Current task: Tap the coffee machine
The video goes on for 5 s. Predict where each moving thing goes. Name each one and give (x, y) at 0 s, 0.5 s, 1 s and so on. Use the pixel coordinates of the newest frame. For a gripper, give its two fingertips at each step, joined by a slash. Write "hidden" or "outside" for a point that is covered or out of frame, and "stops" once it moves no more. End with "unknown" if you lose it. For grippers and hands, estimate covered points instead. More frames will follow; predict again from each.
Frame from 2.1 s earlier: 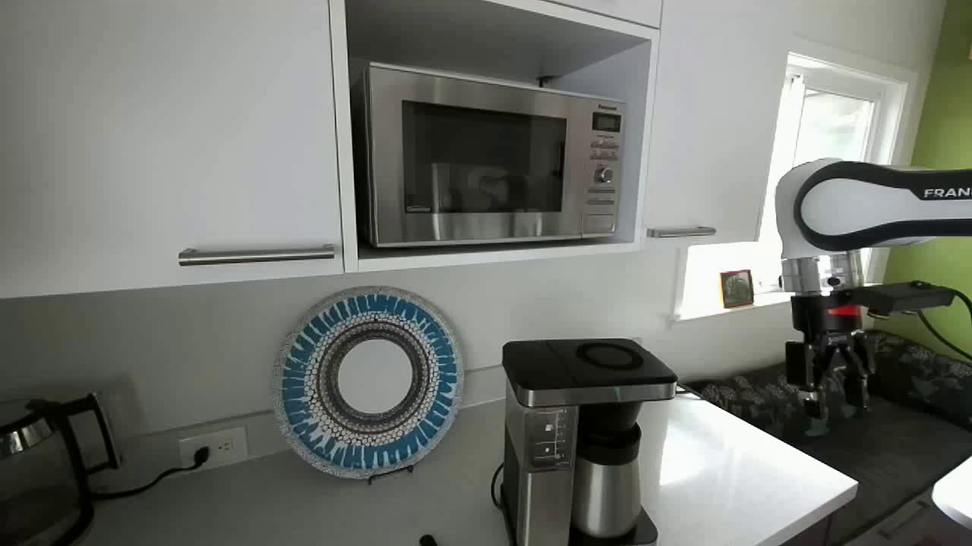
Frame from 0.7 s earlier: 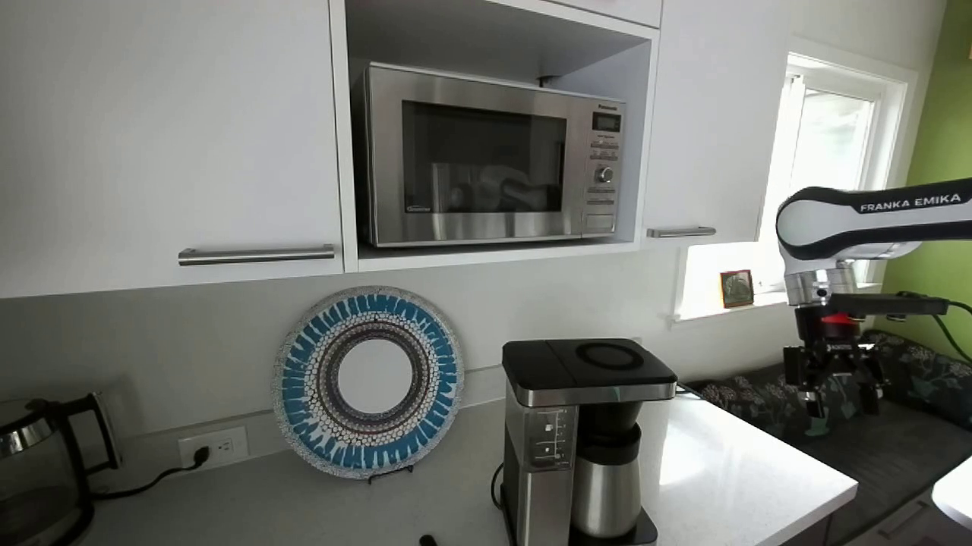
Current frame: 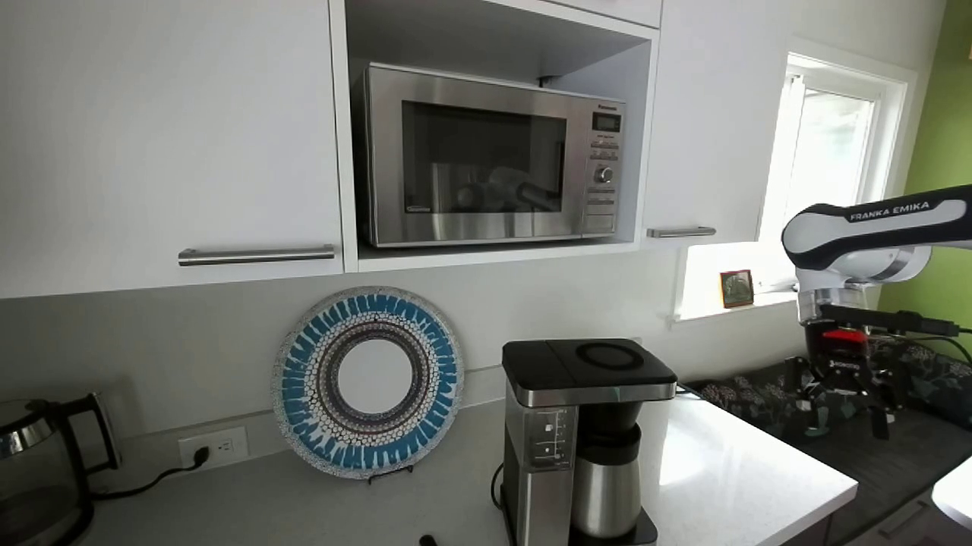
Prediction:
gripper: (882, 440)/(818, 430) (852, 460)/(788, 441) (795, 478)/(738, 449) (755, 494)/(707, 459) (725, 509)/(682, 472) (718, 520)/(675, 482) (711, 530)/(668, 492) (672, 522)/(653, 502) (647, 514)/(646, 514) stops

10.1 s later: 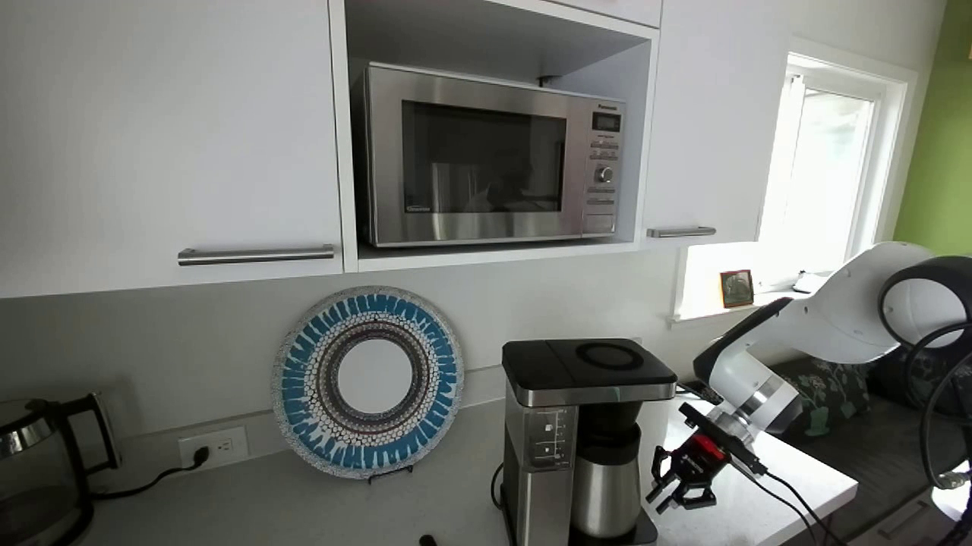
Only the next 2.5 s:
gripper: (657, 513)/(648, 504) (684, 512)/(653, 483) (731, 494)/(685, 466) (765, 469)/(715, 450) (787, 425)/(739, 413) (799, 412)/(750, 399)

